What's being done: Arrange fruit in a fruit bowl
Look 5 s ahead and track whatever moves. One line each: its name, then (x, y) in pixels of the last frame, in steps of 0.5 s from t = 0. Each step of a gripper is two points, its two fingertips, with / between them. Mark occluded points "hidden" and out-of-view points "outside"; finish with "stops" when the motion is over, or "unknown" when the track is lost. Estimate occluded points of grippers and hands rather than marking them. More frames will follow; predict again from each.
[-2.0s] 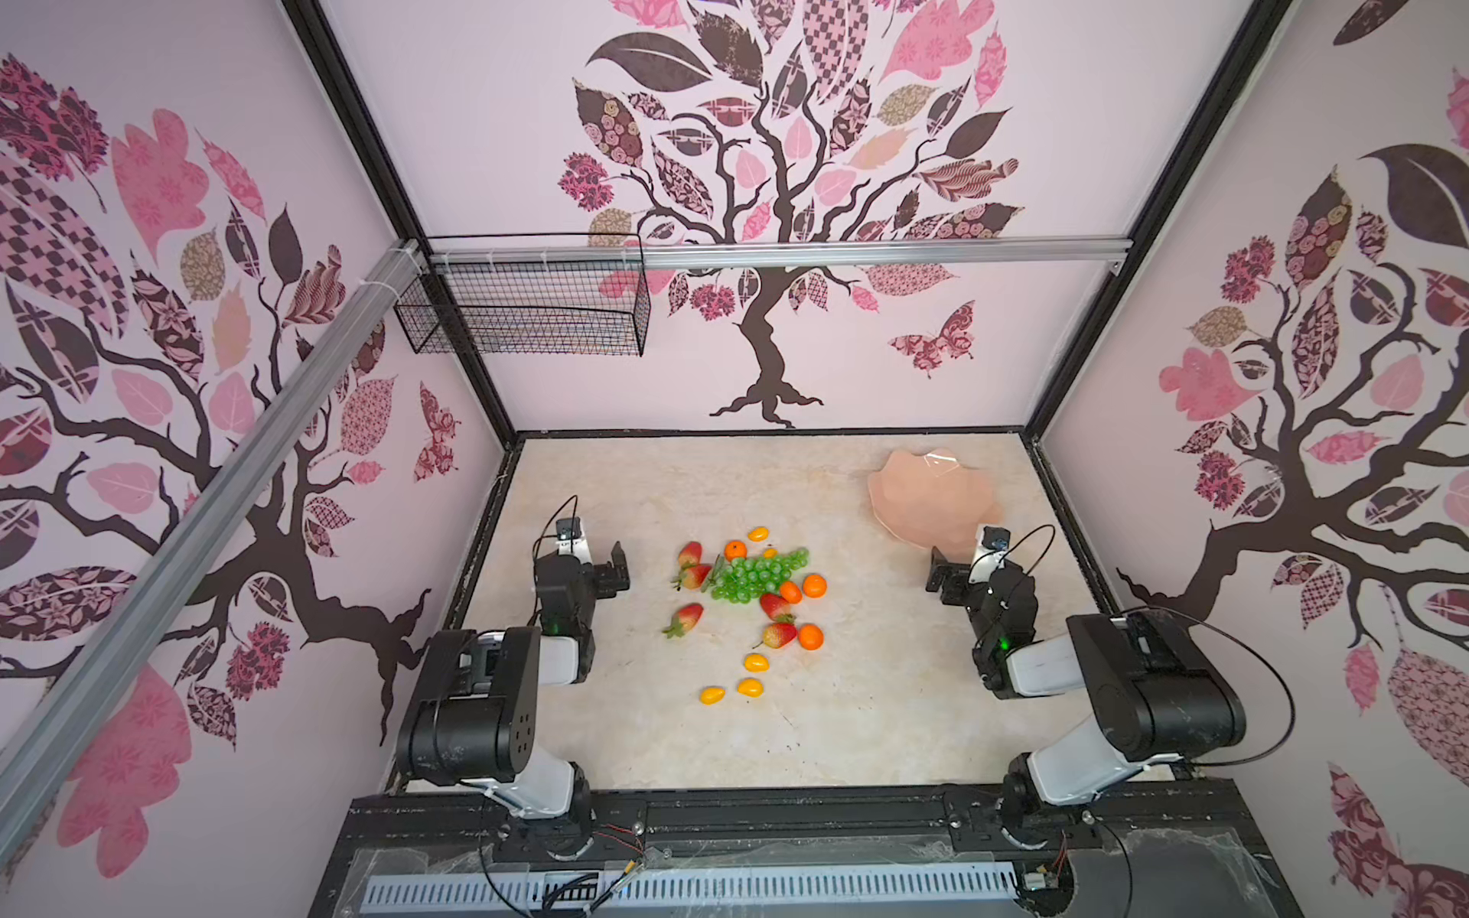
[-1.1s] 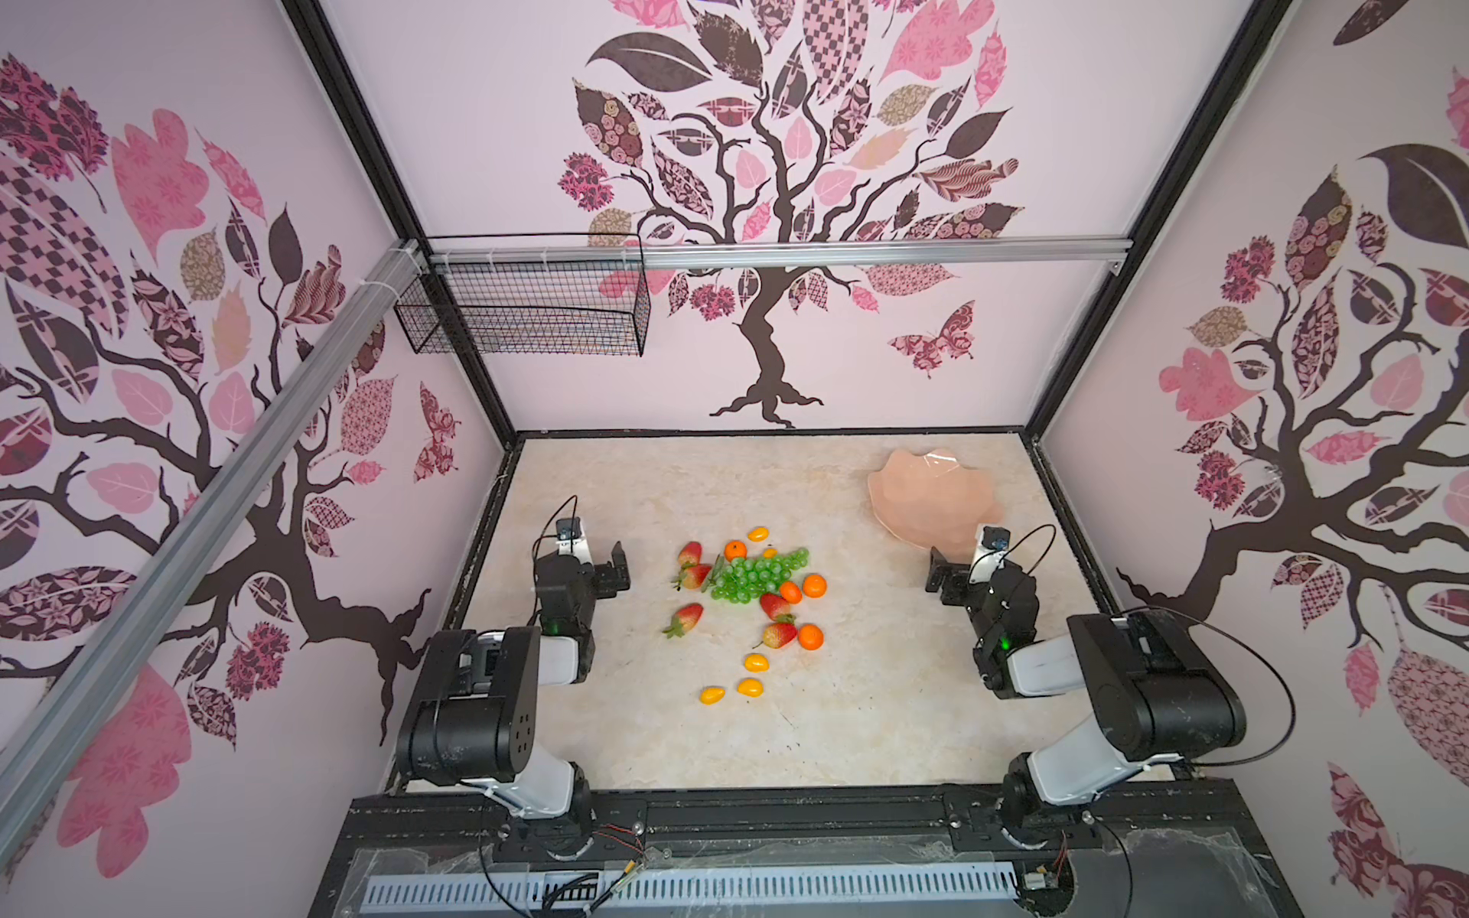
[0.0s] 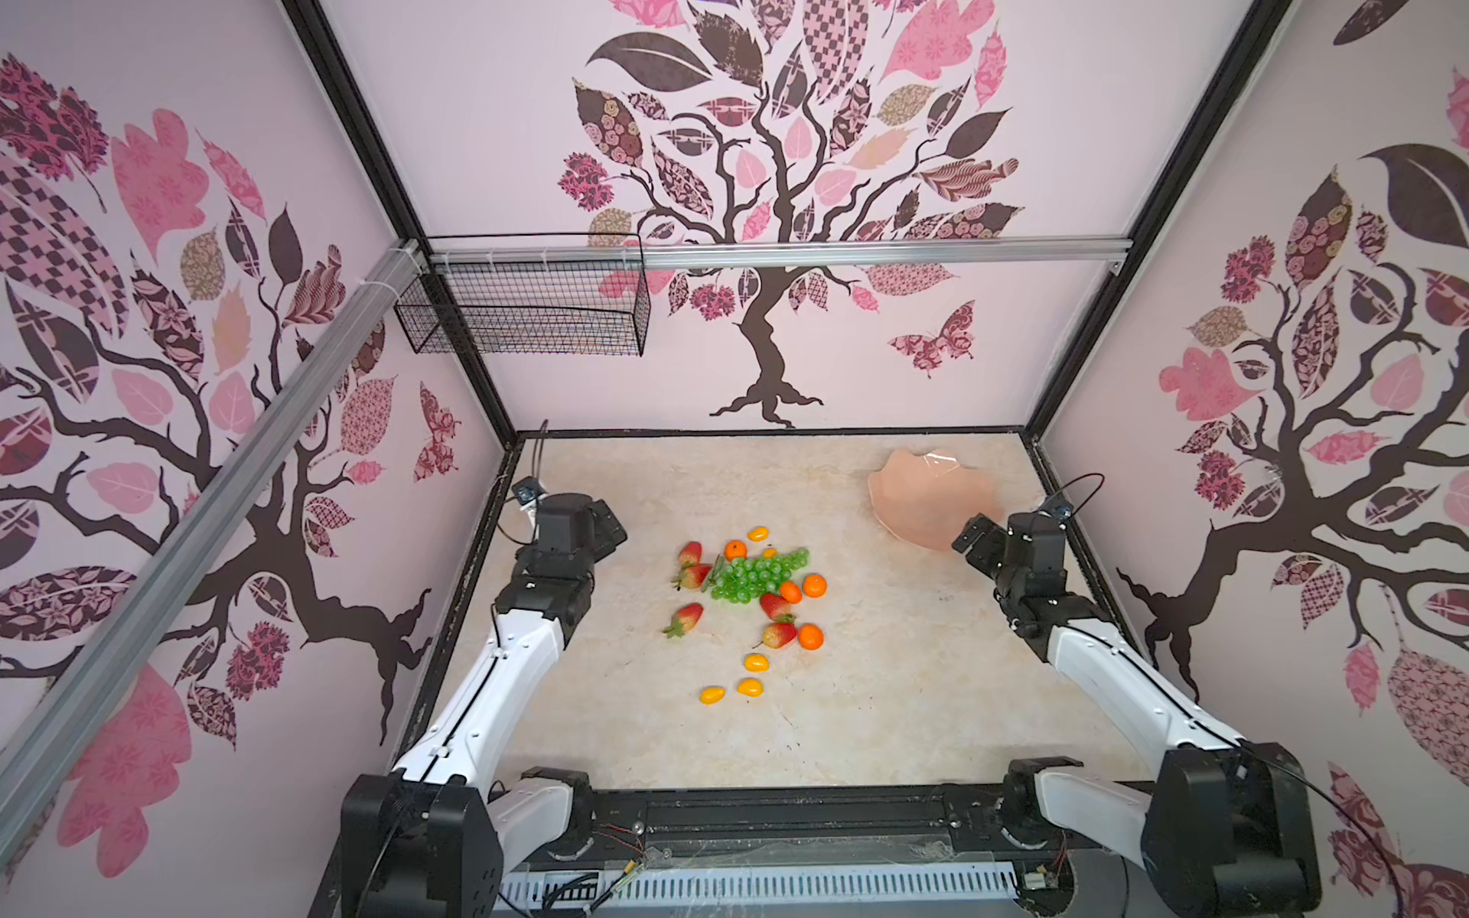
pink scalloped fruit bowl: (934, 498) (934, 498) (934, 498) (935, 498) (938, 500) (940, 507) (946, 526) (950, 578) (925, 590) stops
robot's left gripper: (547, 542)/(600, 509) (598, 548)/(639, 516) (674, 549)/(716, 534) (688, 549)/(723, 532) (693, 552)/(727, 535) (692, 552)/(726, 534) (686, 570)/(721, 550) (699, 601)/(738, 584) (684, 618)/(727, 601) (664, 621)/(713, 603) (627, 603)/(680, 580)
robot's right gripper: (969, 522)/(1016, 554) (921, 525)/(971, 545) (867, 533)/(913, 528) (869, 524)/(894, 517) (877, 523)/(885, 520) (884, 517)/(885, 516) (889, 535)/(890, 534) (884, 595)/(886, 594) (857, 610)/(865, 606) (830, 598)/(885, 582) (807, 574)/(858, 559)

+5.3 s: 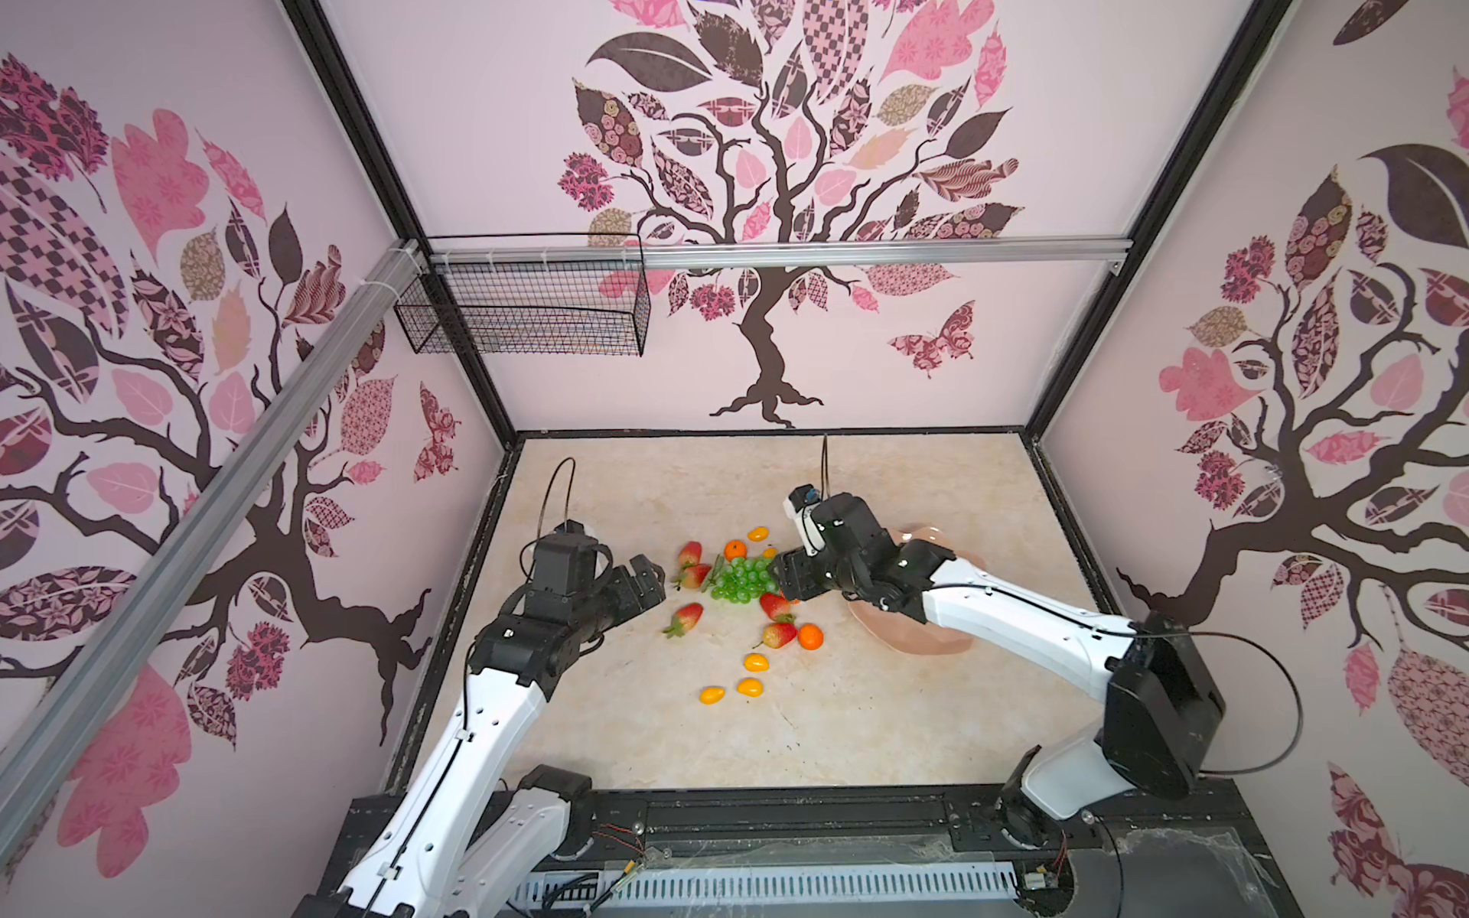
robot's left gripper: (611, 601)/(663, 573) (585, 614)/(622, 573) (590, 611)/(621, 569) (589, 613)/(621, 571) (589, 614)/(621, 572) (589, 614)/(620, 572) (589, 616)/(621, 574) (591, 618)/(622, 576) (596, 616)/(627, 576) (611, 618)/(646, 583) (626, 600)/(665, 573)
robot's right gripper: (769, 570)/(801, 557) (710, 580)/(737, 566) (691, 580)/(717, 564) (692, 588)/(712, 569) (702, 591)/(720, 570) (707, 586)/(718, 572) (708, 577)/(714, 569) (708, 573)/(711, 569) (709, 574)/(709, 574) (711, 551)/(711, 550) (739, 534)/(739, 534)

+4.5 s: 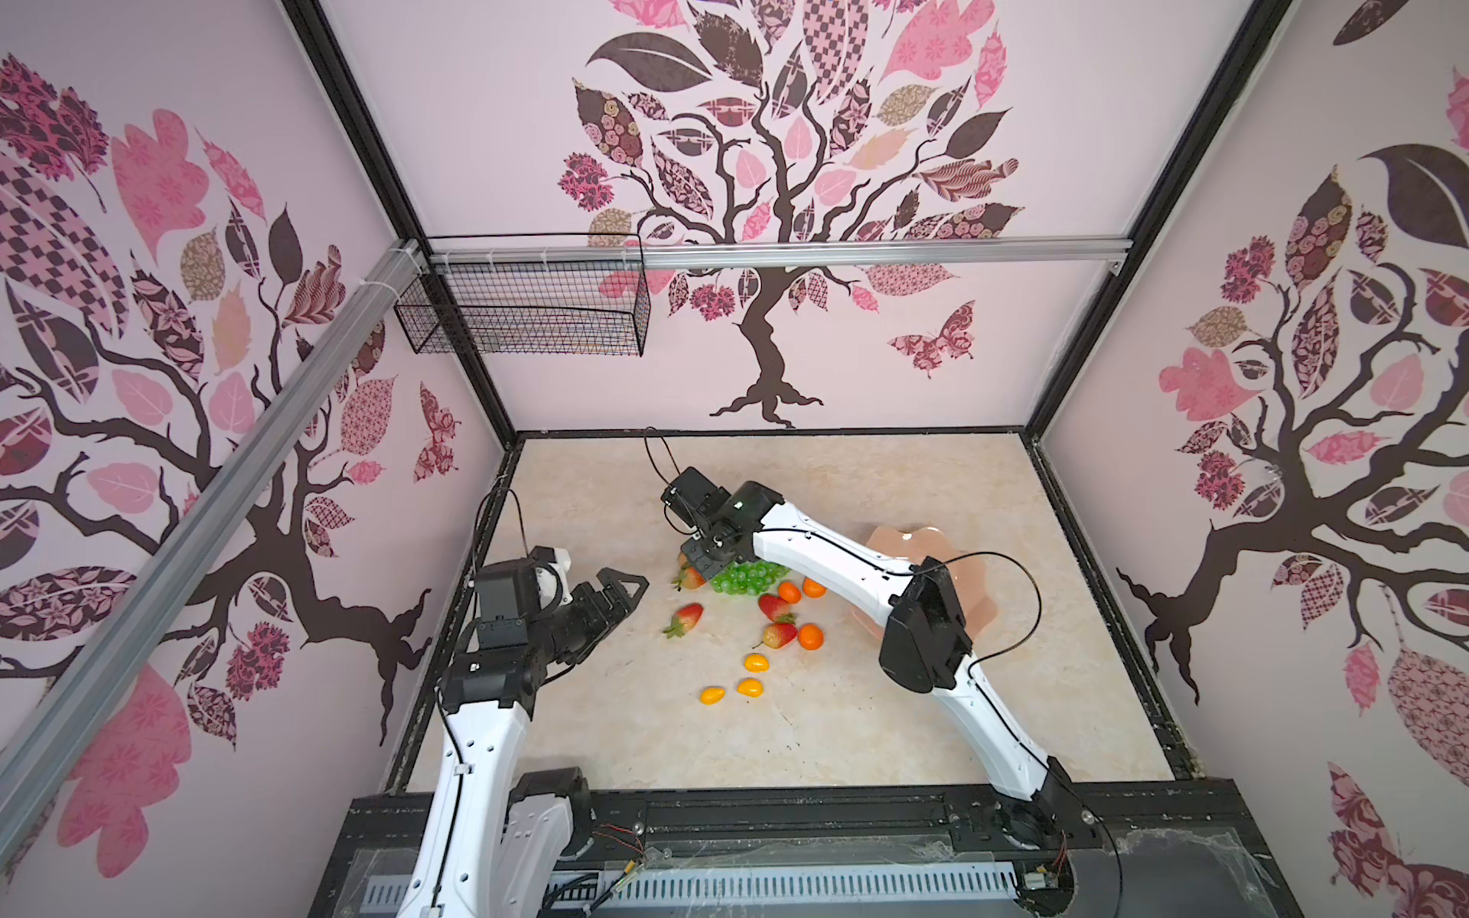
green grape bunch: (751, 569) (755, 560) (767, 532) (845, 521) (899, 542) (909, 564) stops
robot's left gripper: (611, 618)/(646, 583) (626, 600)/(665, 573) (680, 576)/(729, 565) (731, 568)/(785, 566) (789, 572)/(845, 582) (806, 590)/(863, 605) (806, 597)/(863, 612) (809, 582)/(868, 595) (812, 581)/(870, 594) (809, 579)/(867, 591) (794, 566)/(853, 575)
robot's right gripper: (711, 551)/(711, 550) (739, 534)/(739, 534) (767, 491)/(767, 491) (845, 477)/(846, 477) (906, 503)/(906, 503) (924, 541)/(924, 541) (932, 536)/(933, 536) (930, 526)/(931, 526) (929, 526)/(931, 526) (916, 525)/(935, 527) (906, 515)/(945, 518)

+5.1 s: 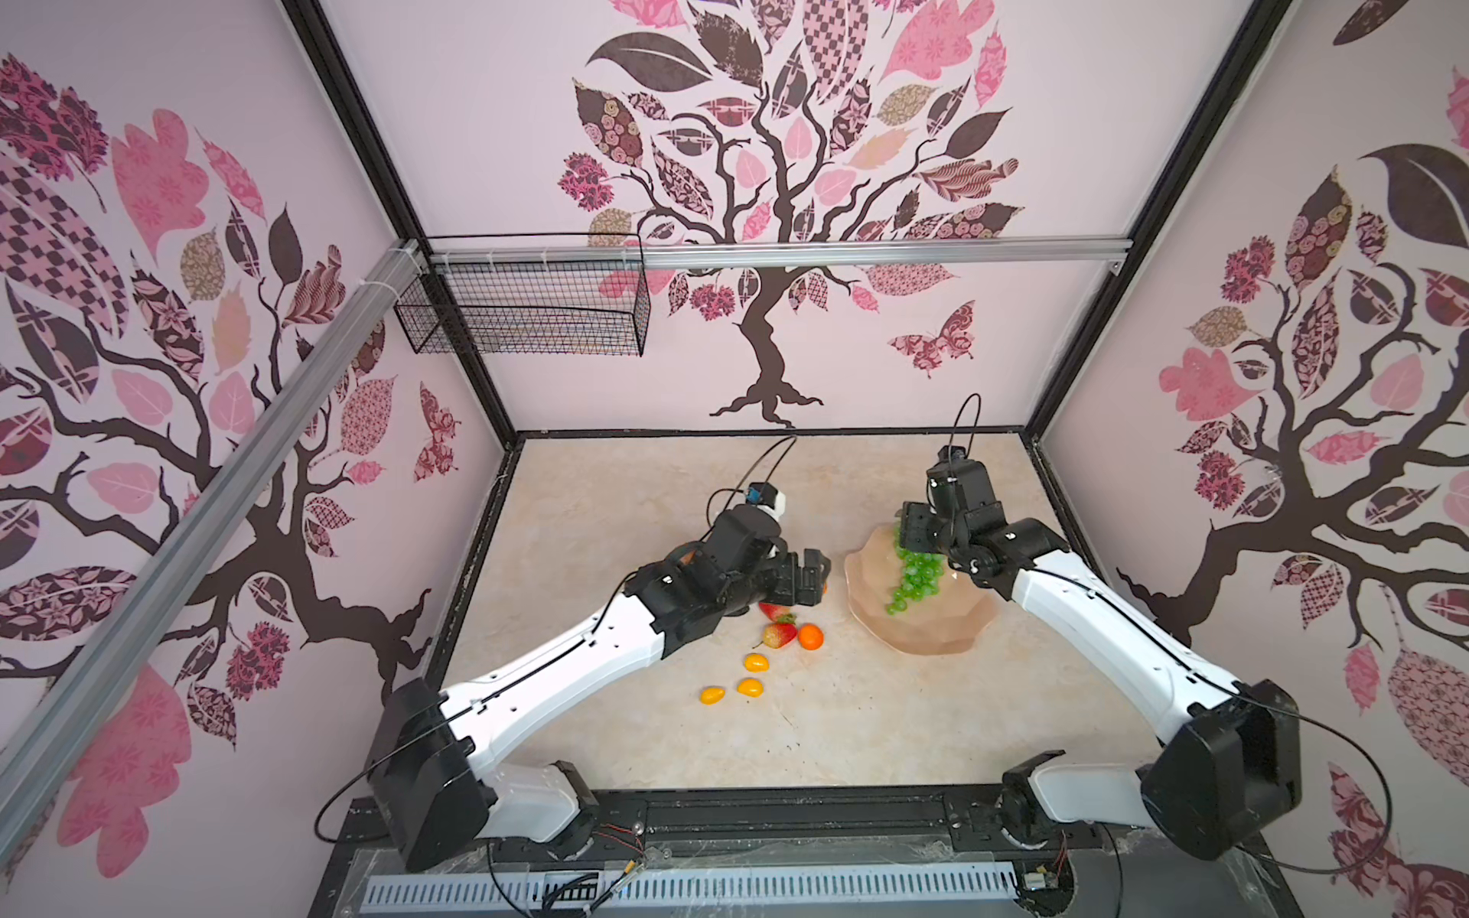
robot's left gripper: (769, 560)/(828, 566) (711, 587)/(770, 589) (706, 632)/(759, 628) (712, 629)/(759, 618) (712, 629)/(758, 617) (712, 629)/(758, 617) (713, 628)/(759, 616) (737, 611)/(783, 602) (782, 599)/(830, 597) stops
robot's right gripper: (902, 518)/(943, 521) (838, 563)/(872, 560) (809, 622)/(839, 616) (802, 638)/(829, 632) (800, 644)/(826, 638) (798, 642)/(823, 635) (800, 641)/(823, 634) (819, 602)/(842, 599) (866, 588)/(890, 586) stops

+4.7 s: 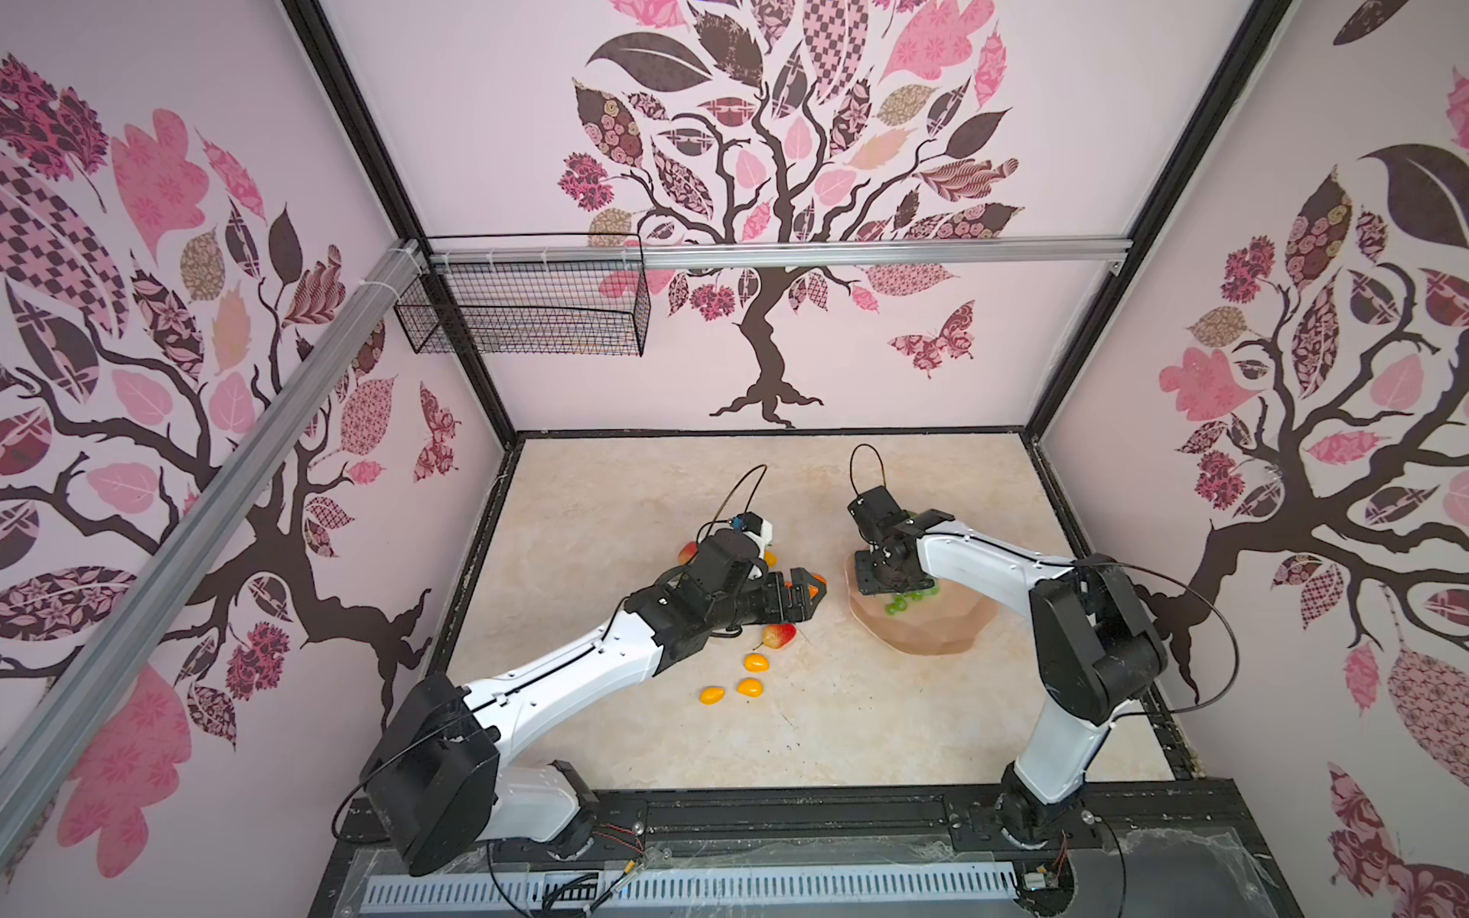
robot's left gripper: (774, 594)/(824, 589) (771, 594)/(821, 588) (755, 589)/(809, 586) (713, 563)/(764, 551) (689, 573)/(733, 557) (687, 581)/(729, 563) (690, 582)/(731, 565) (693, 584)/(732, 566) stops
robot's right gripper: (868, 581)/(891, 580) (867, 580)/(895, 578) (865, 572)/(896, 569) (828, 566)/(860, 561) (788, 583)/(818, 577) (773, 593)/(800, 588) (775, 592)/(802, 587) (782, 593)/(805, 588) (783, 597)/(807, 591) (784, 599)/(806, 593) (787, 586)/(809, 581)

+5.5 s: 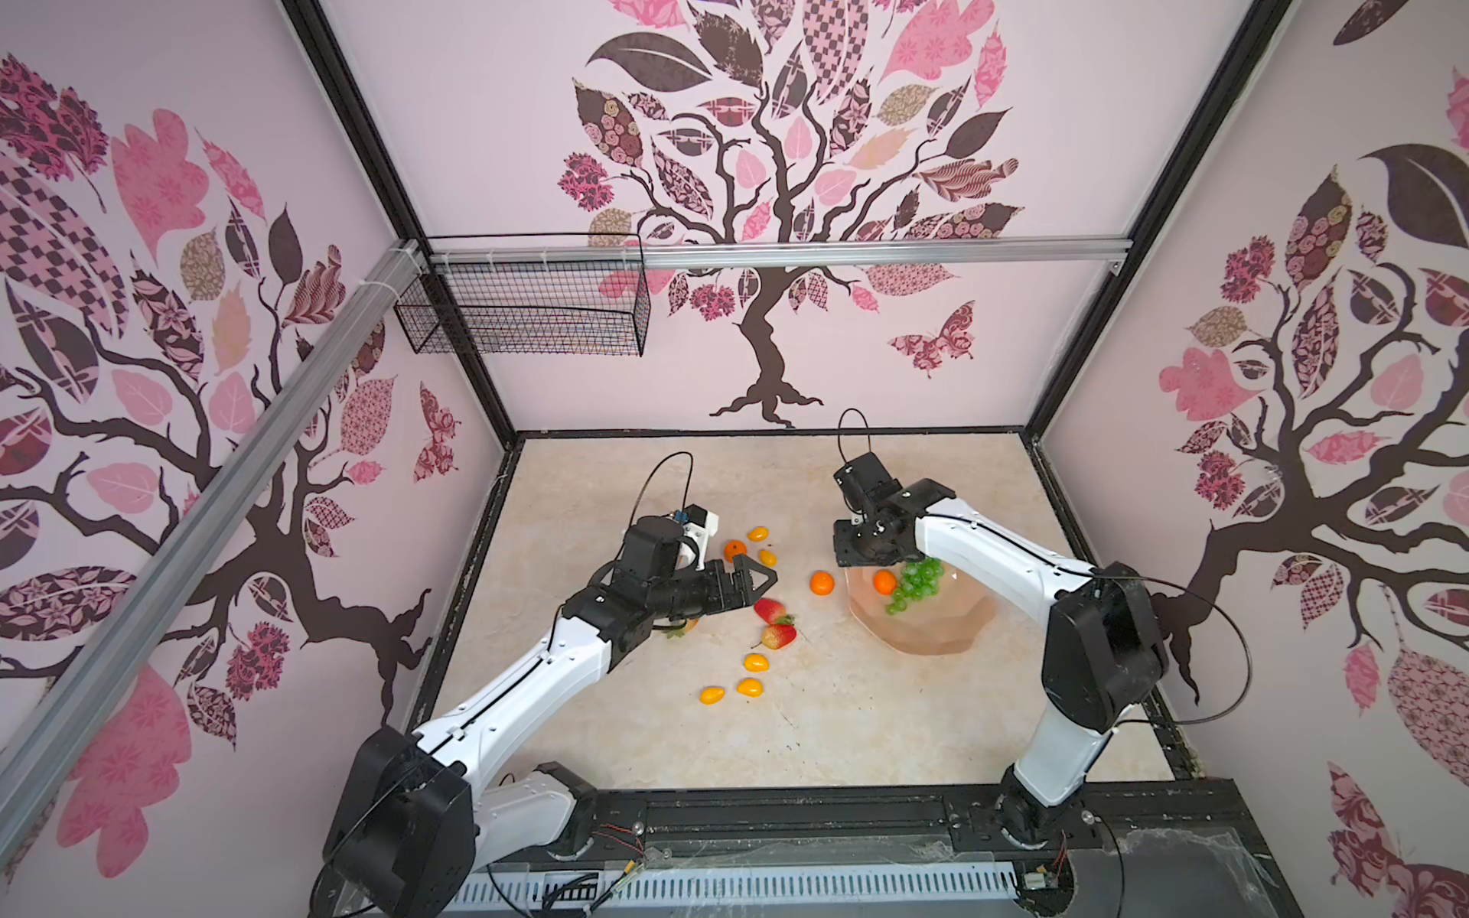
robot's left gripper: (734, 589)/(775, 577) (771, 581)/(815, 573) (790, 577)/(835, 572) (790, 577)/(835, 571) (789, 579)/(834, 573) (779, 567)/(826, 562) (734, 555)/(779, 545) (715, 564)/(758, 550) (706, 567)/(746, 549) stops
robot's right gripper: (839, 554)/(863, 554) (870, 551)/(894, 553) (873, 556)/(897, 558) (871, 562)/(896, 564) (868, 561)/(899, 563) (867, 544)/(898, 547) (827, 561)/(856, 559) (804, 572)/(832, 566) (805, 576)/(832, 568) (808, 586)/(836, 576) (810, 587)/(836, 578)

